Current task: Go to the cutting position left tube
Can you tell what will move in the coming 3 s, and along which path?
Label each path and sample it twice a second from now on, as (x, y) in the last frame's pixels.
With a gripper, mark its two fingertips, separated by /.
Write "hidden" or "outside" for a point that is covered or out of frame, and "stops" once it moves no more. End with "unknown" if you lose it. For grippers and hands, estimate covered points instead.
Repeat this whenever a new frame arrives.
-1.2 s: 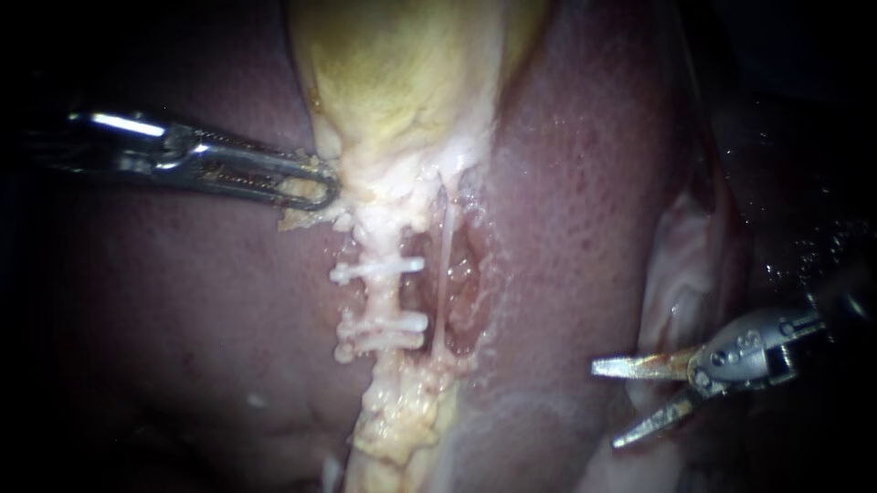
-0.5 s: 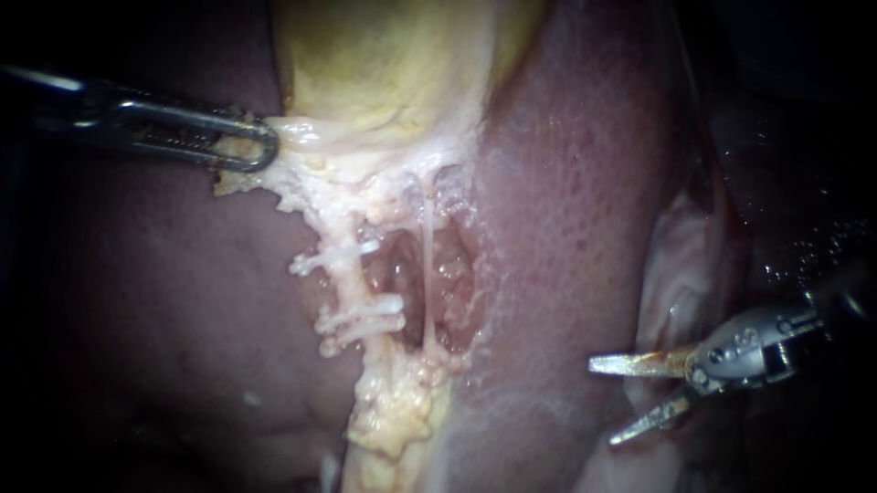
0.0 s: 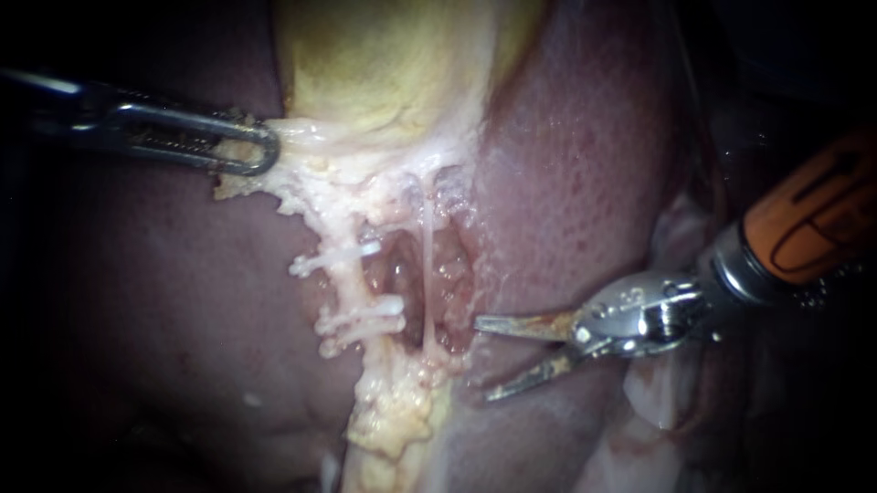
white tube with clips: (351, 283) (351, 283) (351, 283) (349, 284) (342, 287) (331, 291) (322, 307)
right gripper: (476, 323)/(485, 397) (419, 265)/(424, 335) (400, 264)/(401, 330) (359, 282)/(351, 345) (303, 273)/(287, 335) (253, 273)/(254, 337) (234, 290)/(236, 359)

